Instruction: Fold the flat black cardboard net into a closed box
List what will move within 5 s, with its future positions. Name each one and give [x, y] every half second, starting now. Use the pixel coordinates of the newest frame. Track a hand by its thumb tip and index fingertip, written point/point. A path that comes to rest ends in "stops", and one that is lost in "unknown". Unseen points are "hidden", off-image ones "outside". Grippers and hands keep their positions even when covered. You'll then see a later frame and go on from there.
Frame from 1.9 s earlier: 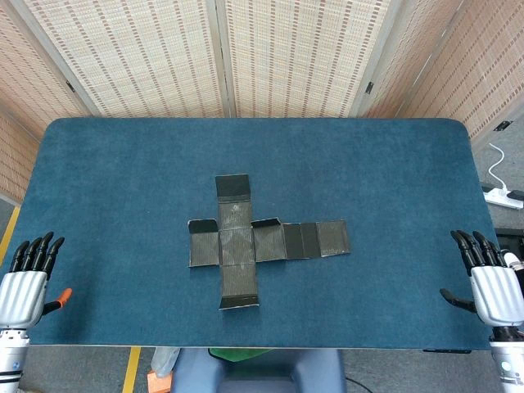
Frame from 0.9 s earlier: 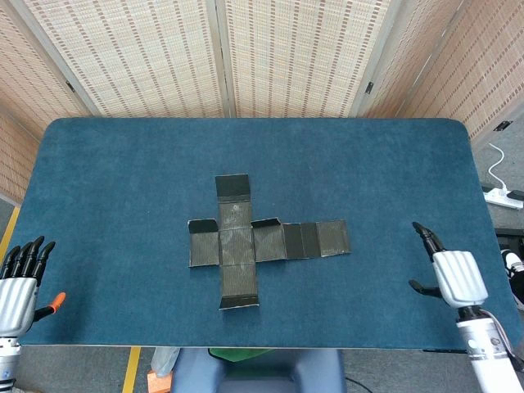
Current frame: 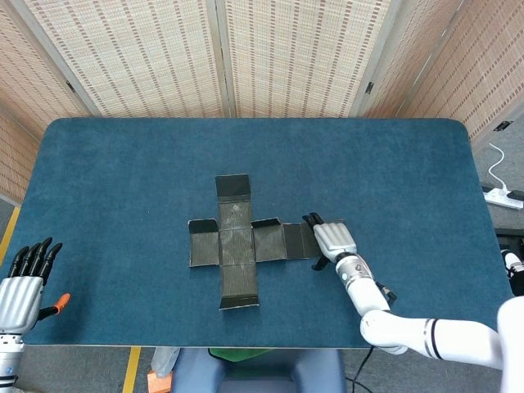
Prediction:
black cardboard box net: [259, 241] [259, 241] [259, 241] [256, 242] [254, 243] [257, 245] [255, 245] [253, 246] [248, 243] [245, 241] [243, 243]
left robot hand: [68, 296]/[61, 244] [70, 296]/[64, 245] [68, 297]/[61, 246] [68, 290]/[61, 240] [98, 260]/[98, 218] [144, 246]/[148, 200] [168, 252]/[174, 206] [190, 264]/[197, 213] [210, 270]/[217, 217] [219, 273]/[227, 221] [224, 285]/[230, 233]
right robot hand: [313, 268]/[304, 217] [301, 264]/[293, 218] [294, 263]/[286, 218] [290, 261]/[282, 219] [289, 256]/[278, 216] [291, 253]/[279, 218] [287, 252]/[275, 218] [279, 250]/[267, 218] [262, 248]/[248, 218] [249, 251]/[233, 227] [244, 254]/[226, 234]

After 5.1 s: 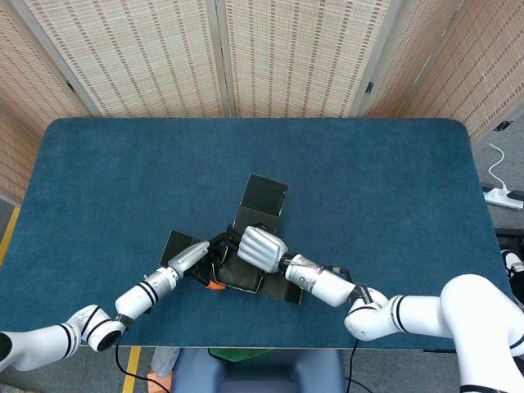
black cardboard box net: [242, 244] [241, 246] [241, 248] [232, 238] [213, 219] [216, 220] [209, 229] [208, 232] [215, 237] [223, 242] [225, 244]
left robot hand: [224, 287]/[231, 236] [229, 285]/[230, 240] [228, 283]/[226, 242] [216, 273]/[209, 235] [197, 249]/[188, 222] [193, 251]/[188, 224] [194, 265]/[190, 232] [199, 276]/[194, 235] [207, 285]/[204, 240] [217, 288]/[217, 246] [219, 291]/[220, 247]
right robot hand: [243, 255]/[225, 236] [245, 255]/[223, 234] [252, 253]/[230, 228] [288, 245]/[269, 207] [337, 248]/[331, 193] [277, 246]/[265, 190] [245, 243]/[226, 193] [237, 252]/[214, 215] [231, 266]/[204, 239] [234, 276]/[209, 254] [237, 279]/[212, 258]

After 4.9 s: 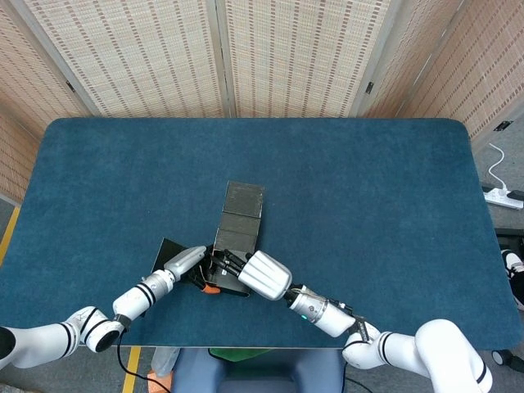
right robot hand: [236, 278]/[211, 258] [240, 281]/[217, 260] [243, 287]/[224, 269] [246, 288]/[230, 273] [248, 291]/[232, 279] [249, 292]/[234, 281] [254, 293]/[240, 279] [254, 294]/[242, 281] [252, 292]/[243, 282] stops

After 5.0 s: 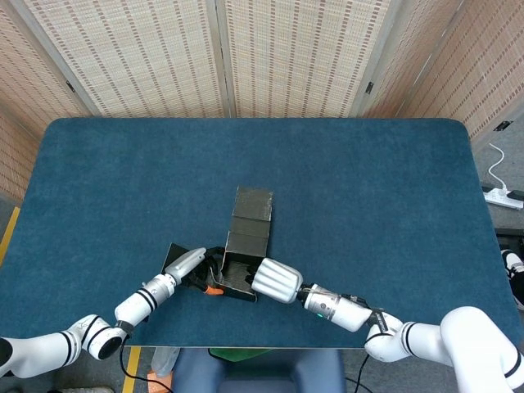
black cardboard box net: [232, 246] [238, 247] [242, 248] [242, 248] [242, 248] [234, 231] [229, 211] [235, 205] [249, 218] [245, 227] [247, 230]
left robot hand: [223, 291]/[225, 250] [220, 287]/[226, 238] [212, 284]/[218, 229] [201, 286]/[205, 227] [195, 285]/[198, 225] [186, 276]/[185, 220] [195, 295]/[204, 257] [203, 292]/[218, 262] [195, 261]/[206, 229] [211, 265]/[227, 244] [221, 269]/[238, 253]
right robot hand: [255, 289]/[246, 279] [271, 281]/[246, 261] [293, 283]/[261, 246] [286, 302]/[280, 250] [269, 299]/[276, 248] [252, 280]/[266, 235] [247, 260]/[266, 218] [253, 255]/[274, 214] [261, 270]/[278, 227] [256, 280]/[270, 234] [257, 282]/[268, 238]

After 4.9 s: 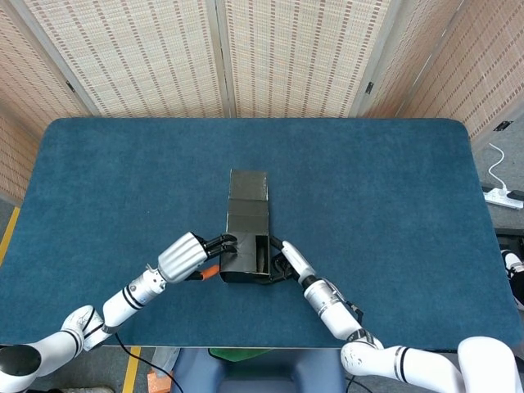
black cardboard box net: [246, 228] [247, 234] [248, 235] [248, 238] [246, 241] [246, 236] [247, 223] stops
left robot hand: [219, 267]/[237, 250] [225, 278]/[242, 265] [224, 282]/[238, 271] [226, 283]/[241, 273] [226, 285]/[240, 276] [224, 278]/[244, 264] [212, 267]/[237, 243] [205, 269]/[222, 229] [202, 275]/[213, 226] [207, 279]/[216, 230] [219, 279]/[227, 231]
right robot hand: [256, 281]/[268, 237] [259, 286]/[267, 241] [259, 289]/[267, 245] [257, 293]/[267, 248] [255, 296]/[265, 250] [255, 292]/[265, 246] [255, 278]/[267, 234] [255, 283]/[267, 234] [266, 284]/[274, 229] [281, 273]/[287, 213] [291, 260]/[300, 196]

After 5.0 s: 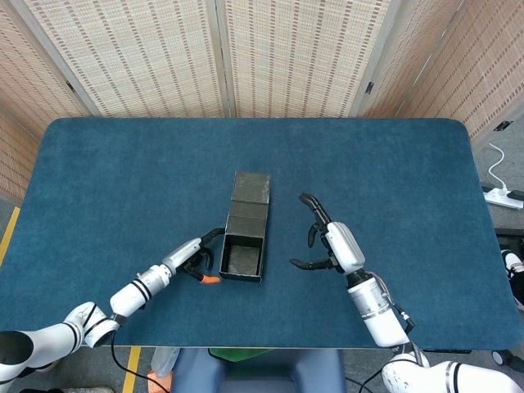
black cardboard box net: [246, 227] [252, 227] [245, 220] [243, 220] [238, 235] [226, 253] [216, 261] [214, 261] [220, 258] [221, 249] [222, 253]
left robot hand: [219, 279]/[227, 231] [232, 277]/[232, 228] [231, 271]/[227, 227] [229, 275]/[223, 229] [225, 279]/[221, 232] [213, 275]/[214, 228] [199, 272]/[210, 224] [189, 272]/[202, 223] [169, 269]/[178, 217] [162, 266]/[170, 214] [147, 255]/[148, 201]
right robot hand: [291, 260]/[300, 196] [297, 260]/[308, 198] [305, 257]/[318, 202] [283, 241]/[294, 191] [246, 220]/[251, 172] [219, 242]/[218, 188] [215, 266]/[208, 210] [222, 271]/[210, 218] [228, 269]/[213, 223] [232, 269]/[218, 241] [242, 259]/[225, 228]

